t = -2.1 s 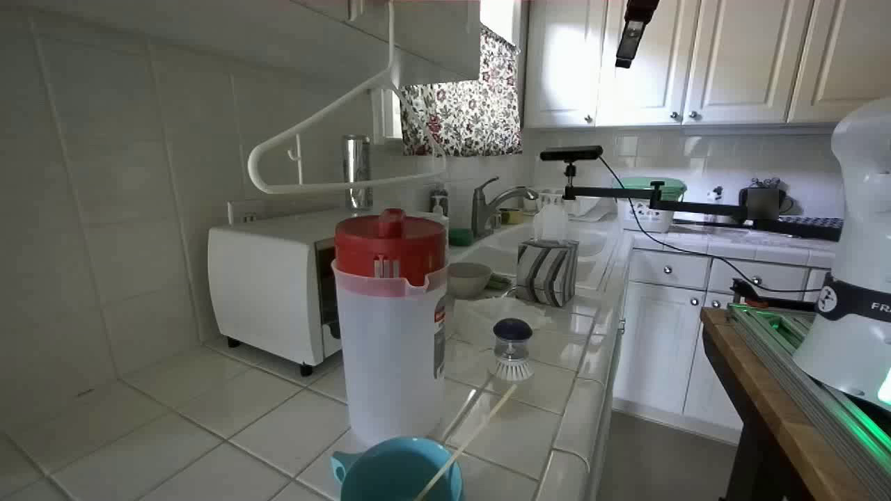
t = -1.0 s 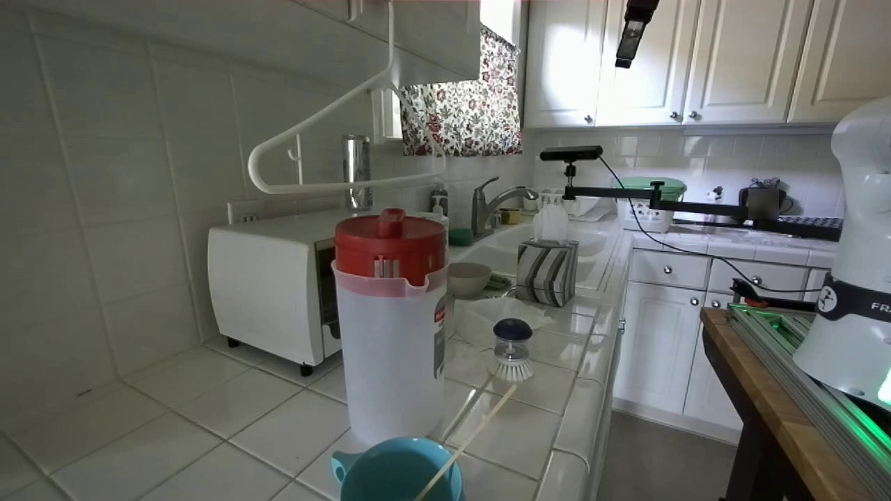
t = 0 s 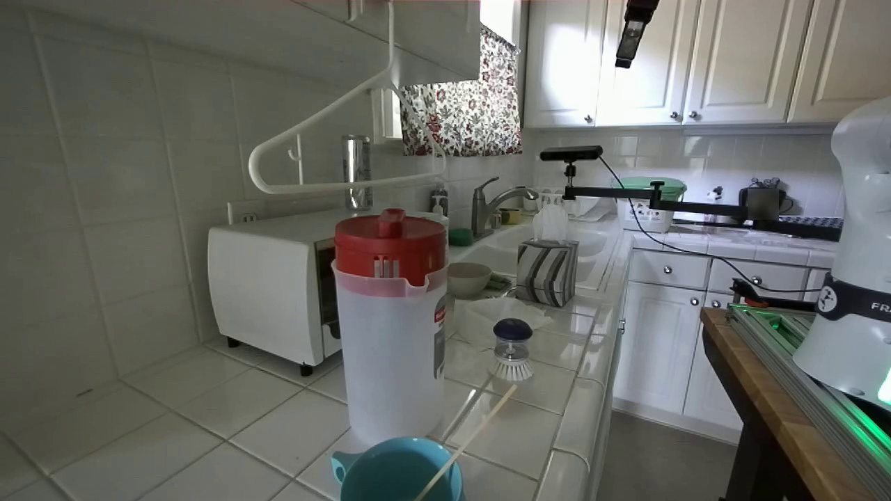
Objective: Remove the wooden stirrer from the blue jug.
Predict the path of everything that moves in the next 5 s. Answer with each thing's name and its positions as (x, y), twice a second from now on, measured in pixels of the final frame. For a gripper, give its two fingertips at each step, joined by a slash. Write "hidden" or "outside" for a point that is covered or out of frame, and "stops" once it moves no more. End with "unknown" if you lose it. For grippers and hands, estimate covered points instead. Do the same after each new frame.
gripper: (621, 67)/(623, 60) (621, 67)/(623, 60) (621, 67)/(623, 60) (621, 67)/(623, 60) (621, 67)/(623, 60) (621, 67)/(623, 60) (621, 67)/(623, 60) (621, 67)/(623, 60) (633, 70)/(636, 64) (656, 62)/(649, 47) (644, 57)/(631, 39)

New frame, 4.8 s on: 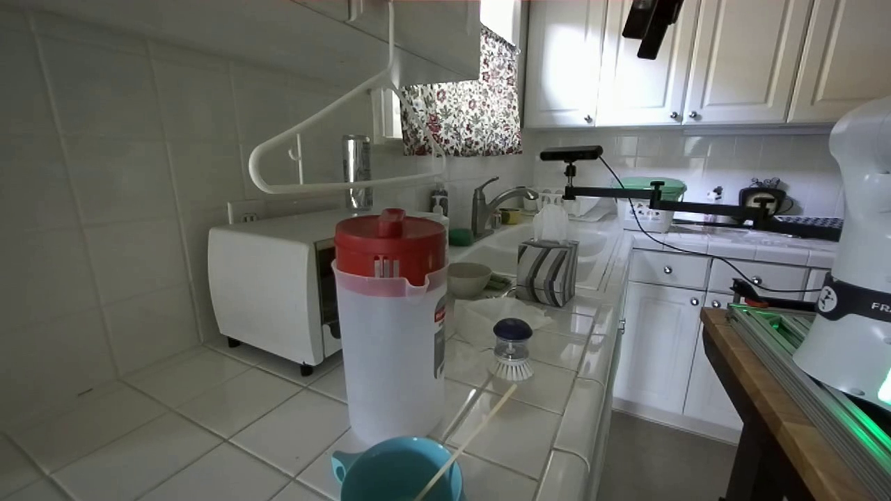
gripper: (643, 57)/(631, 38) (644, 57)/(632, 38) (663, 31)/outside (631, 101)/(656, 44) (628, 109)/(667, 50) (613, 203)/(688, 176) (548, 232)/(584, 238) (545, 244)/(577, 256) (537, 294)/(554, 328) (525, 316)/(541, 358) (516, 323)/(525, 369)

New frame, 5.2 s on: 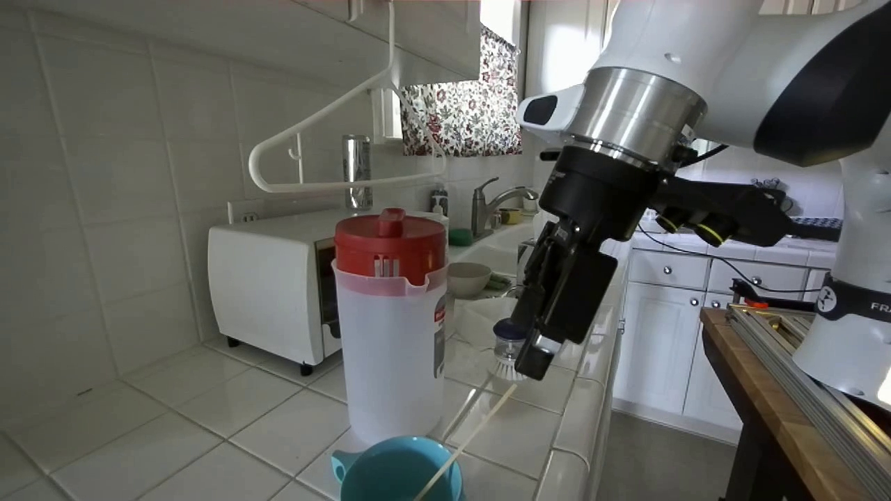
wooden stirrer: (459, 449) (459, 449) (459, 449) (459, 449) (457, 444) (455, 440) (453, 437) (433, 422) (406, 395) (430, 389) (498, 403)
blue jug: (400, 483) (400, 483) (400, 483) (399, 481) (398, 474) (397, 467) (396, 462) (390, 461) stops
gripper: (518, 326)/(526, 372) (513, 345)/(515, 392) (507, 368)/(504, 420) (498, 391)/(481, 448) (494, 395)/(468, 450) (482, 414)/(469, 438) (471, 424)/(470, 426) (460, 423)/(459, 424) (421, 368)/(420, 369) (456, 386)/(455, 387) (552, 385)/(553, 387)

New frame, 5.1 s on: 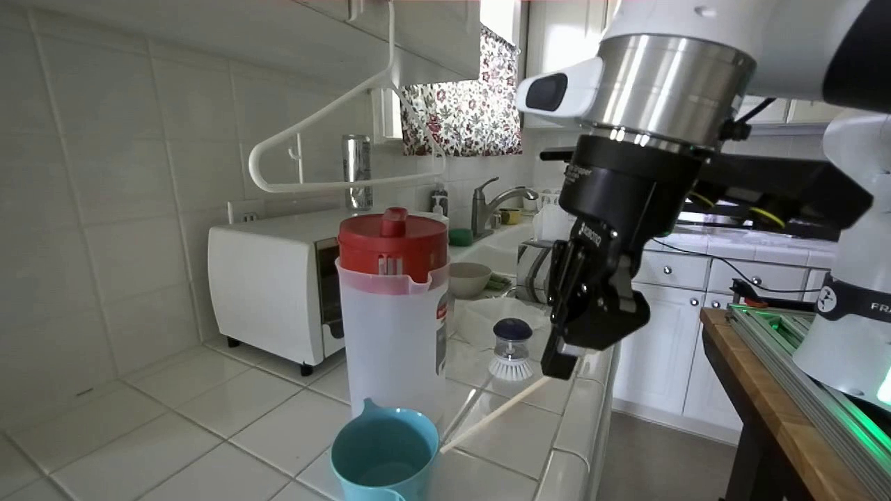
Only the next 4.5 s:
wooden stirrer: (507, 405) (516, 383) (526, 361) (529, 339) (508, 317) (494, 314) (487, 319) stops
gripper: (551, 372)/(552, 374) (562, 271)/(563, 272) (582, 283)/(583, 284) (544, 326)/(544, 328) (515, 307)/(514, 309) (507, 298)/(500, 311) (517, 285)/(493, 320) (521, 243)/(492, 270) (509, 212)/(488, 228) (530, 199)/(516, 211)

